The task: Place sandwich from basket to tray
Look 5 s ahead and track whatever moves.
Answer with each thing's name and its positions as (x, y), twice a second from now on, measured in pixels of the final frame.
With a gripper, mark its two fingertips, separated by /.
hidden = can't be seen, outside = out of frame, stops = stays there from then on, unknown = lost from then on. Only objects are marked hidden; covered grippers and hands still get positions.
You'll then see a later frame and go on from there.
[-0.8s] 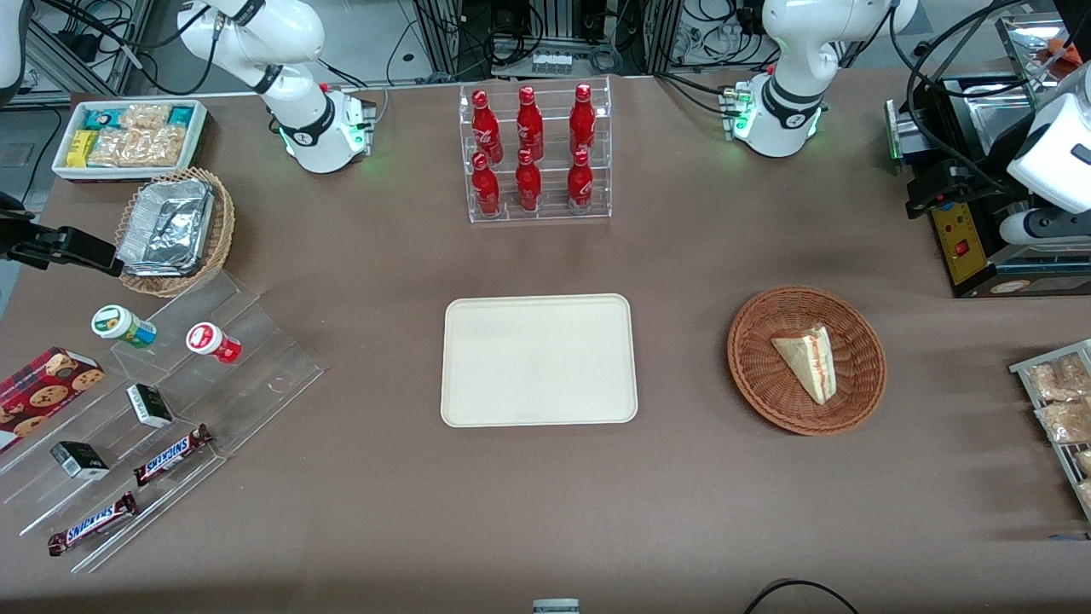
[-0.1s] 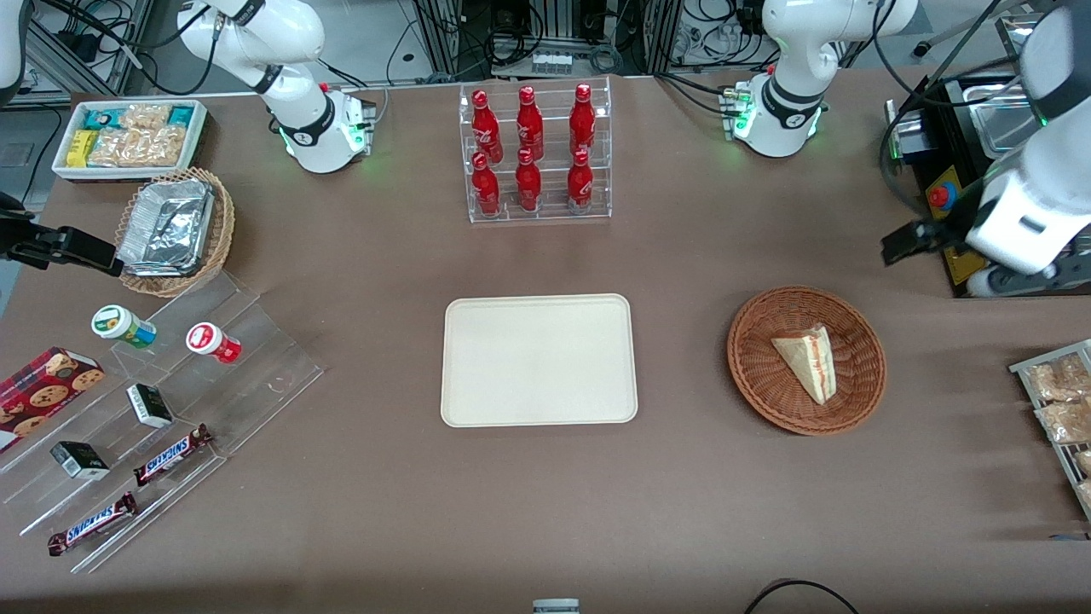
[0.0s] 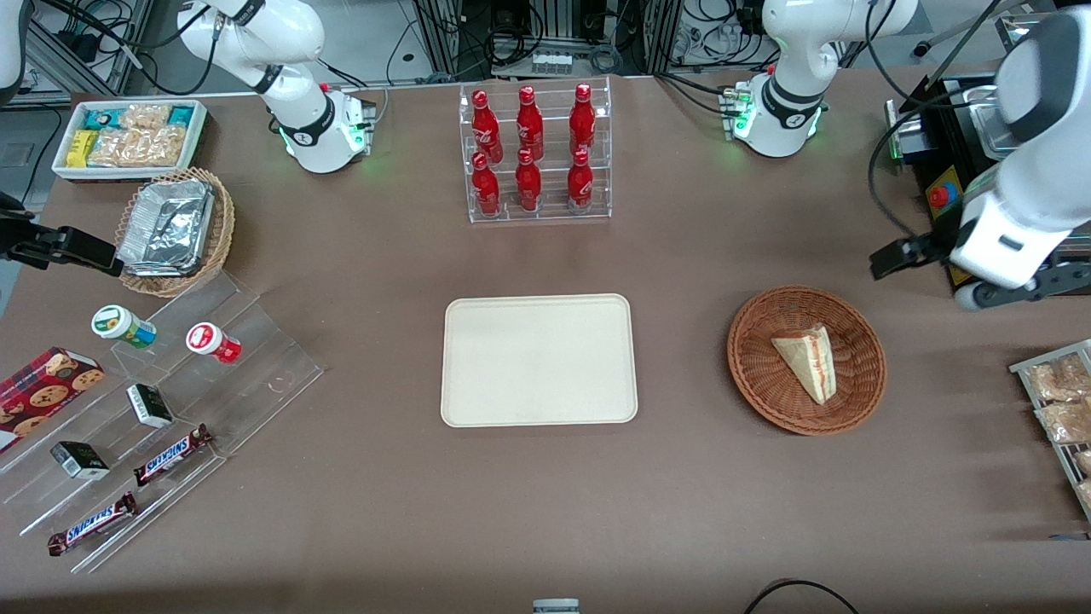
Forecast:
triangular sandwich: (810, 362) (810, 362) (810, 362) (810, 362) (810, 362) (817, 357) (816, 349) (731, 348) (668, 353) (619, 359) (583, 362)
gripper: (878, 272)/(939, 257) (839, 311)/(885, 286) (811, 319)/(855, 298) (796, 340)/(837, 320) (791, 354)/(825, 338) (807, 344)/(820, 338) (822, 328)/(831, 325) (729, 320)/(739, 320) (625, 316)/(635, 315) (596, 331)/(604, 331) (584, 344)/(593, 344)

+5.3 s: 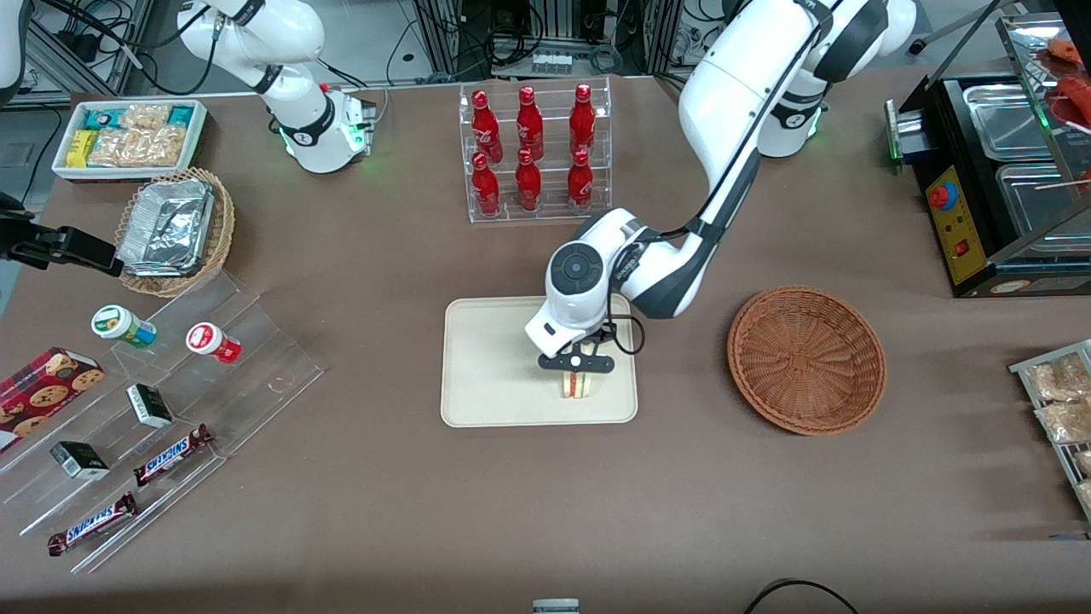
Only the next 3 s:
gripper: (576, 343)/(584, 344) (559, 344)/(596, 345) (568, 355)/(617, 353) (633, 368)/(685, 366) (737, 368)/(793, 368) (796, 320)/(857, 317) (863, 242)/(932, 240)

